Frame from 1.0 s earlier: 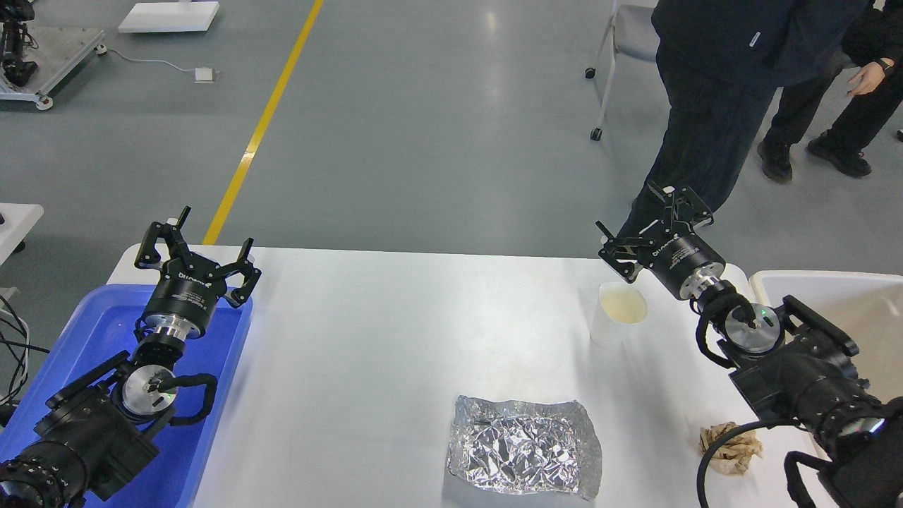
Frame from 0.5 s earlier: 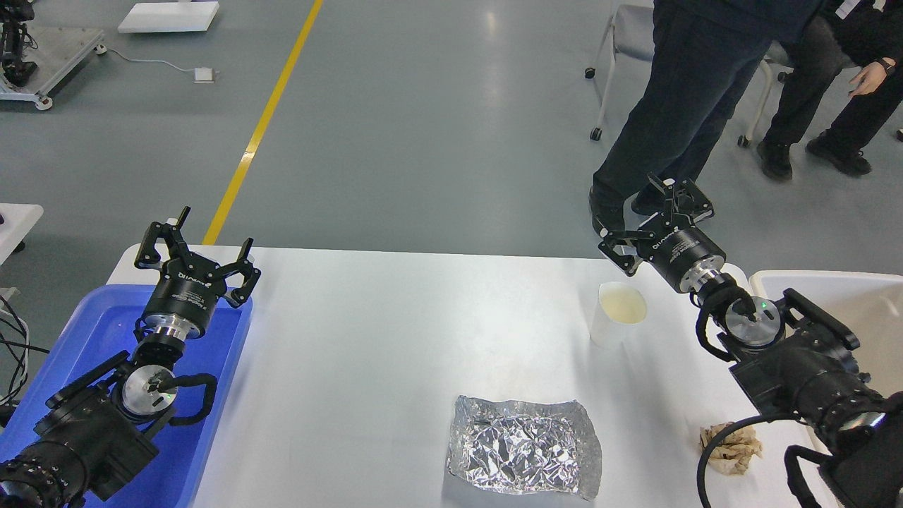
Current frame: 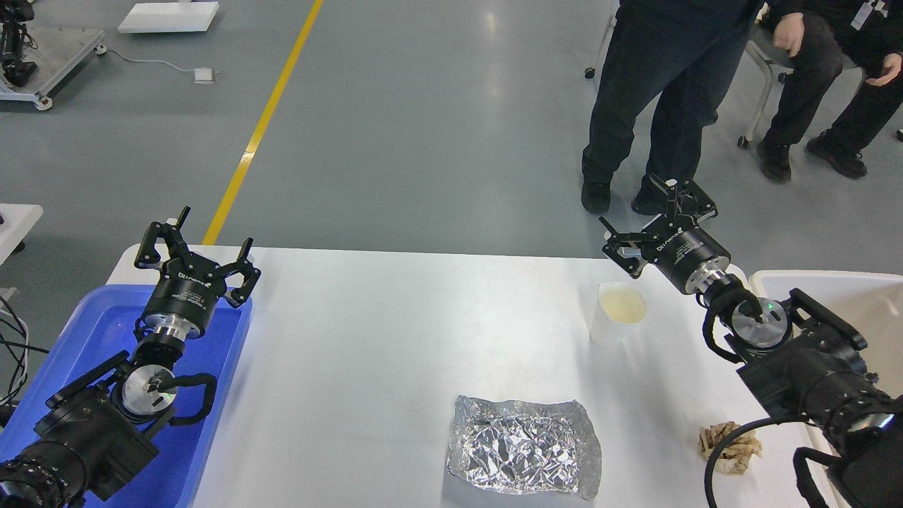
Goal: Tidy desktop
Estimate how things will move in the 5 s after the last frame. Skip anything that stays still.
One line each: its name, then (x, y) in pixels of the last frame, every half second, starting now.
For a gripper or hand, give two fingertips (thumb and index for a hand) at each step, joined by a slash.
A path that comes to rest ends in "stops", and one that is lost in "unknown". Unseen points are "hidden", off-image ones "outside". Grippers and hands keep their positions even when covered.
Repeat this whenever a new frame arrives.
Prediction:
white paper cup: (618, 313) (618, 313) (618, 313) (618, 313) (618, 313) (618, 313) (615, 313) (612, 315) (611, 316) (608, 315) (605, 296)
hand of seated person on the left: (797, 45)/(792, 55) (872, 74)/(868, 87) (887, 86)/(882, 98) (897, 80)/(897, 93) (900, 76)/(902, 89) (899, 78)/(901, 92) (896, 75)/(899, 89) (891, 66)/(896, 79) (883, 65)/(890, 77) (886, 76)/(890, 90) (893, 79)/(897, 93)
hand of seated person on the right: (876, 76)/(866, 83) (878, 79)/(868, 93) (887, 81)/(885, 96) (894, 71)/(895, 86) outside outside outside (890, 56)/(889, 72) (881, 58)/(879, 73) (889, 69)/(884, 84) (896, 70)/(893, 87)
robot's right gripper: (647, 169)/(600, 207) (666, 151)/(621, 197) (651, 150)/(627, 209) (637, 207)/(654, 253) (628, 250)/(661, 280) (613, 272)/(650, 295) (601, 282)/(639, 300) (593, 296)/(628, 307) (602, 300)/(620, 305) (613, 302)/(613, 302) (611, 281)/(611, 281)

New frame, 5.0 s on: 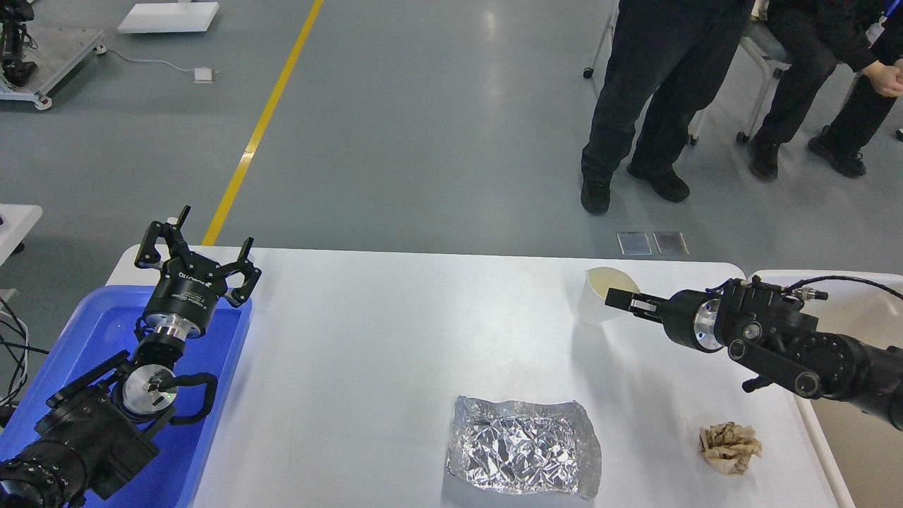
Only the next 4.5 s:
white paper cup: (605, 295) (648, 227) (691, 159) (765, 166) (873, 251) (891, 325) hidden hidden hidden hidden
robot's right gripper: (612, 279)/(612, 279) (645, 223)/(645, 223) (701, 141)/(701, 141) (757, 123)/(757, 123) (889, 226)/(889, 226) outside outside outside outside/(892, 244) (806, 129)/(743, 169)

